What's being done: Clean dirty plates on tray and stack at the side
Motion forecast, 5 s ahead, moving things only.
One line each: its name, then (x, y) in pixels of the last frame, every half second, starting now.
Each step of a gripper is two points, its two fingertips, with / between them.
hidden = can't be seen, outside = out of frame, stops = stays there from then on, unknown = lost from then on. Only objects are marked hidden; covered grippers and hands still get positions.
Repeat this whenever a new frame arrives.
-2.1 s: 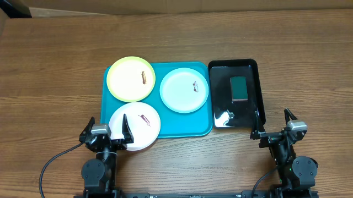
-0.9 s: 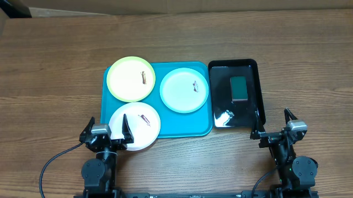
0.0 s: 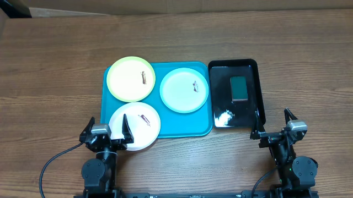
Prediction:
robot's left gripper: (94, 119)/(123, 115) (94, 119)/(123, 115) (98, 117)/(127, 116) (97, 106)/(129, 106) (131, 79)/(141, 76) (150, 106)/(161, 105) (156, 102)/(166, 100) (156, 98)/(162, 97) stops

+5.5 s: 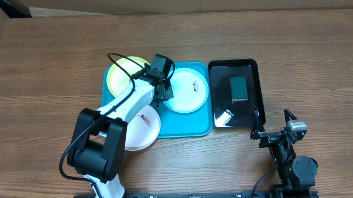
robot's right gripper: (256, 113)/(285, 110) (256, 113)/(285, 110) (256, 113)/(285, 110) (256, 113)/(285, 110) (262, 109)/(294, 106) (260, 97)/(291, 95) (253, 77)/(277, 76) (237, 86)/(256, 86) (234, 88)/(252, 87) (232, 85)/(250, 84) (231, 89)/(248, 88)

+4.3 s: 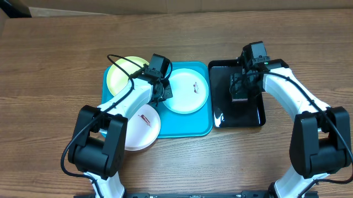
green and pink sponge: (239, 89) (239, 89) (239, 89) (239, 89) (239, 89) (239, 89) (238, 89) (238, 92) (238, 95) stops
robot's right gripper: (233, 87)/(251, 86) (231, 88)/(249, 87) (232, 91)/(247, 90) (239, 92)/(240, 92) (231, 89)/(246, 88) (230, 87)/(246, 86) (232, 85)/(243, 84) (236, 90)/(237, 90) (225, 97)/(247, 96) (231, 101)/(243, 101) (226, 99)/(247, 98)

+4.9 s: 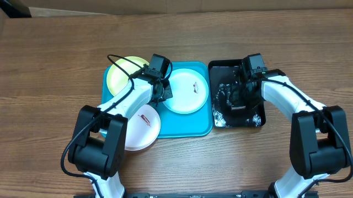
green and pink sponge: (238, 97) (238, 96) (238, 97) (238, 97) (238, 93) (237, 89) (237, 88) (237, 88) (236, 93) stops
robot's right gripper: (227, 100)/(247, 100) (228, 92)/(244, 91) (229, 94)/(244, 93) (233, 96)/(240, 95) (235, 88)/(236, 88) (235, 85)/(235, 85) (235, 85)/(236, 85) (235, 87)/(236, 87) (229, 93)/(243, 92) (230, 95)/(242, 94) (237, 95)/(237, 95)

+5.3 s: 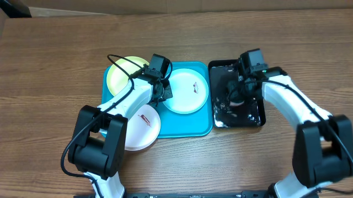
green and pink sponge: (236, 93) (240, 80) (239, 82) (239, 86) (240, 90) (235, 86) (221, 80) (206, 73) (192, 85) (191, 91) (189, 92)
robot's right gripper: (235, 92)/(236, 92) (240, 79)/(240, 79) (240, 82)/(240, 82) (240, 82)/(240, 82) (240, 90)/(240, 90) (241, 89)/(242, 89) (238, 92)/(238, 92) (205, 73)/(205, 73) (192, 82)/(192, 82) (197, 87)/(197, 87) (188, 91)/(188, 91)

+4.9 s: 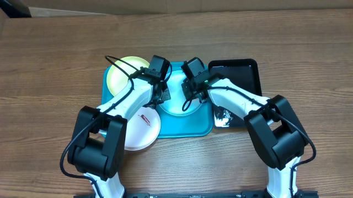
green and pink sponge: (191, 92) (181, 91) (220, 86) (228, 85) (210, 83) (190, 85) (179, 89) (176, 94) (177, 98) (181, 95) (183, 85)
robot's right gripper: (191, 89)/(191, 89) (180, 89)/(180, 89) (222, 83)/(222, 83) (230, 85)/(230, 85) (206, 79)/(206, 79) (188, 86)/(188, 86) (180, 88)/(180, 88) (176, 94)/(176, 94) (175, 98)/(175, 98) (179, 96)/(179, 96) (184, 84)/(184, 84)

